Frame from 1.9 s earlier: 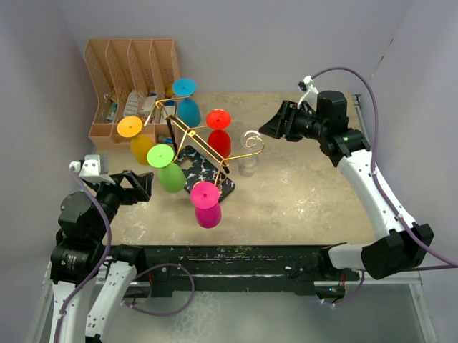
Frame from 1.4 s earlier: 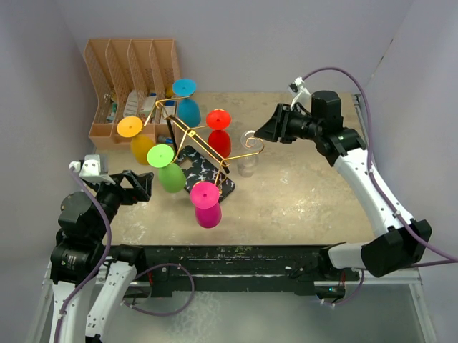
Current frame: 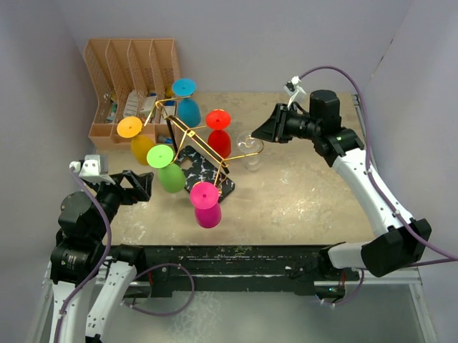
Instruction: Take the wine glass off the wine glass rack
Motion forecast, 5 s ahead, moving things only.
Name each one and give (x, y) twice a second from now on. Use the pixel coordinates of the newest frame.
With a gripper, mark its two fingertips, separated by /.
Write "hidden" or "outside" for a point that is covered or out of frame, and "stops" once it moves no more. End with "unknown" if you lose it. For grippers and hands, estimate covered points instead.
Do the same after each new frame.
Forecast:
clear wine glass: (251, 154) (251, 153) (250, 152) (251, 149) (254, 150) (259, 154) (259, 153) (256, 152) (255, 155) (247, 152) (247, 132)
robot's right gripper: (252, 134)/(255, 134) (253, 136)/(254, 136) (252, 137)/(254, 137) (252, 139)/(252, 139) (256, 139)/(256, 139) (267, 143)/(267, 143) (264, 141)/(264, 141) (263, 140)/(263, 140) (262, 144)/(262, 144) (253, 142)/(253, 142) (249, 122)/(249, 122)

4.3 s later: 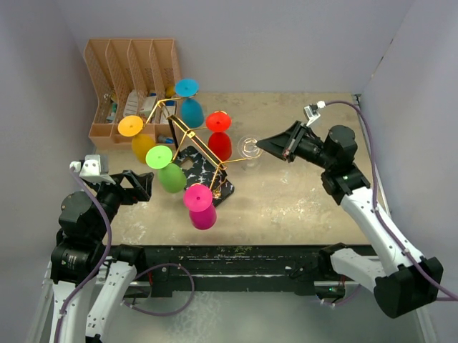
clear wine glass: (250, 154) (246, 140) (249, 120) (243, 120) (222, 136) (224, 140) (220, 146) (198, 159) (197, 161) (204, 165) (203, 154)
robot's left gripper: (124, 173)/(151, 173) (124, 173)/(151, 173) (125, 172)/(152, 172) (150, 152)/(167, 151) (174, 167)/(181, 163) (181, 178)/(183, 173) (184, 180)/(185, 173) (187, 179)/(187, 175) (187, 182)/(187, 181) (188, 182)/(188, 182) (189, 169)/(189, 169)
robot's right gripper: (257, 143)/(257, 143) (249, 130)/(249, 130) (261, 98)/(261, 98) (233, 144)/(233, 144) (204, 186)/(204, 186) (210, 180)/(210, 180) (204, 186)/(204, 186) (189, 197)/(189, 197) (187, 196)/(187, 196) (189, 196)/(189, 194) (229, 188)/(234, 184)

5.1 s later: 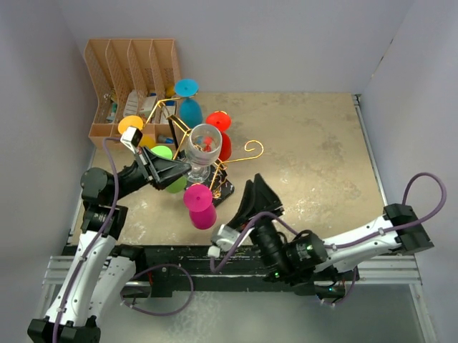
clear wine glass: (203, 151) (204, 148) (213, 154) (214, 160) (214, 162) (216, 157) (237, 134) (290, 91) (322, 85) (307, 104) (302, 112)
robot's left gripper: (190, 164)/(190, 164) (190, 161)/(190, 161) (184, 159)/(184, 159) (182, 167)/(182, 167) (181, 164)/(181, 164) (181, 162)/(181, 162) (175, 161)/(183, 158) (151, 164)/(165, 163) (130, 175)/(149, 173) (131, 182)/(152, 180) (132, 182)/(152, 180)
robot's right gripper: (247, 179)/(254, 174) (294, 90)/(308, 86) (237, 126)/(249, 116) (249, 144)/(259, 133) (231, 148)/(239, 140) (231, 145)/(231, 145) (248, 131)/(248, 131) (318, 62)/(319, 62) (337, 92)/(337, 92) (324, 97)/(324, 97) (318, 108)/(318, 108)

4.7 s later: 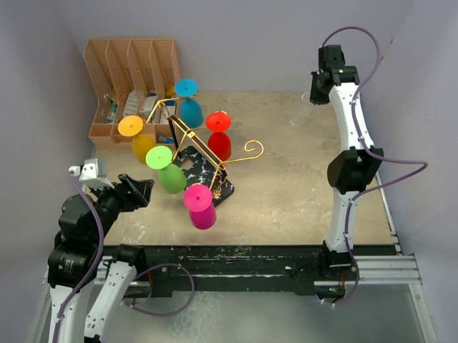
robot's right gripper: (318, 103)/(319, 103) (319, 109)/(319, 109) (317, 111)/(318, 111) (313, 107)/(321, 108) (322, 76)/(336, 79) (239, 154)/(245, 152) (221, 193)/(226, 190) (210, 194)/(216, 193) (203, 194)/(209, 194) (203, 198)/(206, 197) (203, 200)/(203, 200)

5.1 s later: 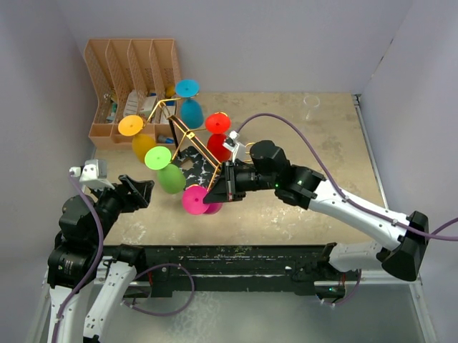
pink wine glass: (203, 200) (207, 191) (203, 184) (186, 176) (188, 163) (252, 101) (288, 93) (229, 123) (214, 131) (213, 133) (209, 141)
robot's left gripper: (131, 183)/(152, 181) (131, 183)/(152, 181) (131, 183)/(152, 181) (130, 183)/(152, 181) (129, 183)/(151, 181) (144, 174)/(164, 170) (181, 157)/(188, 148) (189, 158)/(191, 147) (192, 166)/(190, 156) (192, 168)/(188, 159) (191, 167)/(191, 167)
robot's right gripper: (205, 200)/(205, 200) (210, 190)/(210, 190) (204, 182)/(204, 182) (186, 173)/(186, 173) (194, 164)/(194, 164) (244, 126)/(244, 126) (269, 137)/(269, 137) (218, 170)/(218, 170) (216, 170)/(216, 170) (211, 173)/(211, 173) (205, 176)/(205, 176)

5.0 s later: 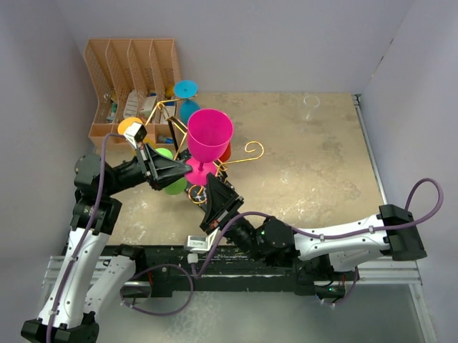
pink wine glass: (208, 141) (203, 144) (209, 145) (213, 154) (214, 157) (213, 158) (213, 153) (271, 87) (354, 65) (338, 96) (332, 108)
robot's left gripper: (191, 167)/(191, 167) (191, 168)/(191, 168) (191, 164)/(191, 164) (185, 166)/(185, 166) (180, 167)/(180, 167) (180, 166)/(180, 166) (179, 165)/(181, 164) (173, 159)/(181, 156) (143, 166)/(160, 164) (142, 174)/(160, 172) (141, 179)/(160, 177)
robot's right gripper: (205, 176)/(205, 176) (222, 179)/(230, 171) (273, 125)/(289, 115) (239, 113)/(251, 104) (248, 135)/(258, 124) (227, 144)/(236, 135) (231, 137)/(231, 137) (277, 87)/(277, 87) (375, 65)/(375, 65) (355, 96)/(355, 96) (348, 106)/(348, 106)

